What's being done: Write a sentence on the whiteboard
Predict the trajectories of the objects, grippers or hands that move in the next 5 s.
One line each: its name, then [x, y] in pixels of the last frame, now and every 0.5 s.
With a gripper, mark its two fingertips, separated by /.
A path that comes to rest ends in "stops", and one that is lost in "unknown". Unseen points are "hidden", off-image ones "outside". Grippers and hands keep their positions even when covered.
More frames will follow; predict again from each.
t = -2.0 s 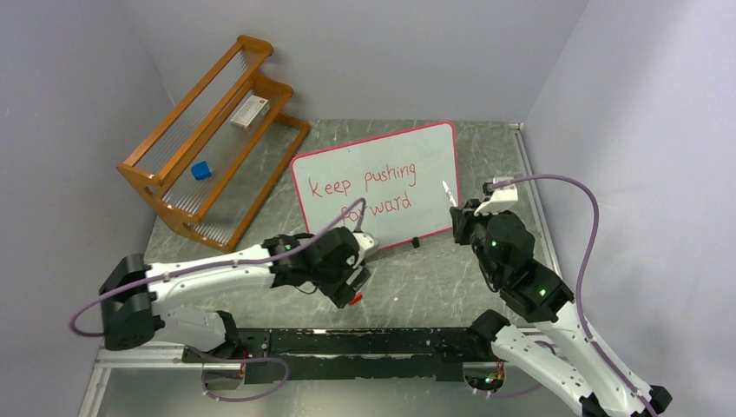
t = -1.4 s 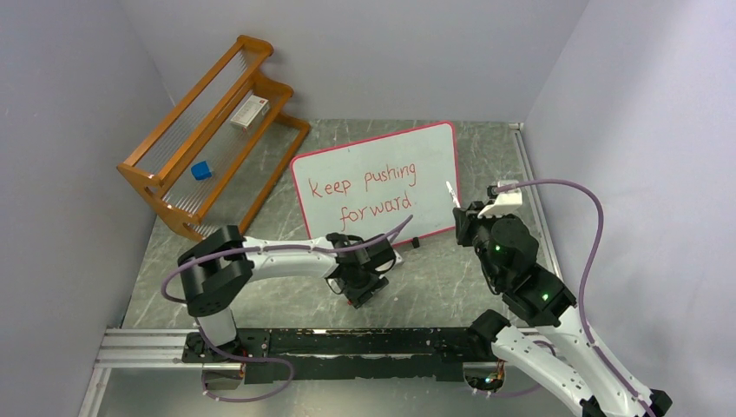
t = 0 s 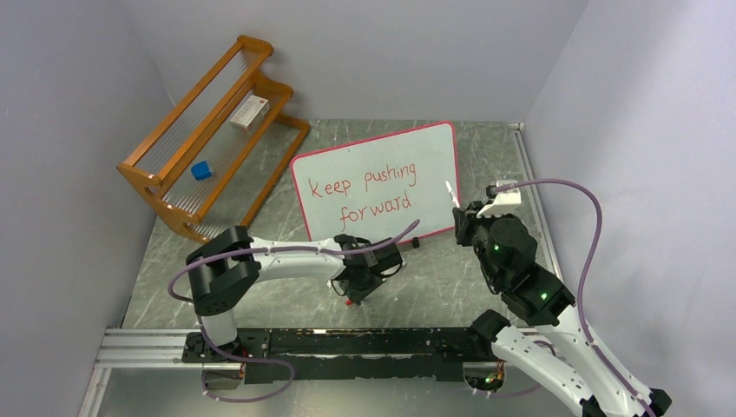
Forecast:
white marker pen: [457, 203] [436, 199] [415, 195] [395, 193] [377, 194] [376, 191] [377, 189] [379, 189] [380, 190] [383, 192] [387, 194]
red marker cap: [352, 302] [347, 249] [342, 197] [341, 163] [346, 158] [349, 158] [351, 158] [355, 160] [359, 163] [363, 164] [367, 165]
robot's left gripper: [355, 298]/[356, 299] [357, 240]/[358, 241] [344, 175]/[345, 176] [341, 160]/[342, 160] [345, 154]/[345, 153] [347, 154]/[347, 153] [350, 154]/[350, 154] [354, 156]/[355, 156] [360, 162]/[360, 162] [359, 165]/[365, 165] [363, 159]/[369, 164]
robot's right gripper: [457, 208]/[460, 207] [440, 204]/[443, 204] [412, 203]/[414, 202] [398, 196]/[400, 194] [381, 201]/[383, 199] [381, 199]/[383, 197] [383, 197]/[385, 195] [383, 197]/[384, 195] [381, 194]/[383, 192] [384, 192]/[386, 191] [387, 196]/[388, 195]

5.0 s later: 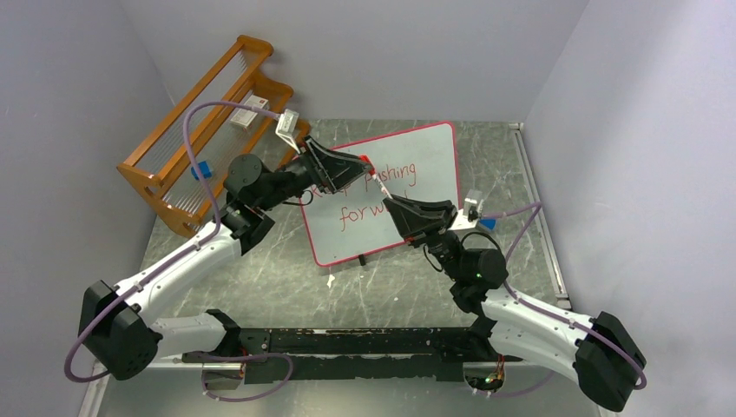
white marker pen: [388, 195] [383, 196] [380, 197] [376, 200] [383, 198] [410, 185] [449, 214] hidden hidden [462, 270] [462, 270]
red marker cap: [367, 165] [366, 171] [361, 174] [356, 177] [365, 175] [398, 161] [447, 196] hidden hidden [474, 253] [474, 253]
robot's left gripper: [364, 159]/[370, 164] [369, 157]/[369, 158] [365, 162]/[365, 162] [360, 169]/[360, 170] [361, 167]/[361, 168] [322, 152]/[344, 159] [247, 175]/[286, 176] [217, 188]/[258, 186] [206, 196]/[247, 193] [186, 201]/[229, 199] [142, 211]/[187, 206]
robot's right gripper: [387, 197]/[388, 195] [383, 199]/[385, 197] [380, 200]/[381, 198] [375, 202]/[376, 200] [375, 203]/[376, 201] [409, 190]/[411, 189] [462, 227]/[464, 228] [467, 252]/[470, 254] [460, 264]/[468, 273] [462, 218]/[489, 241] [499, 204]/[535, 219]

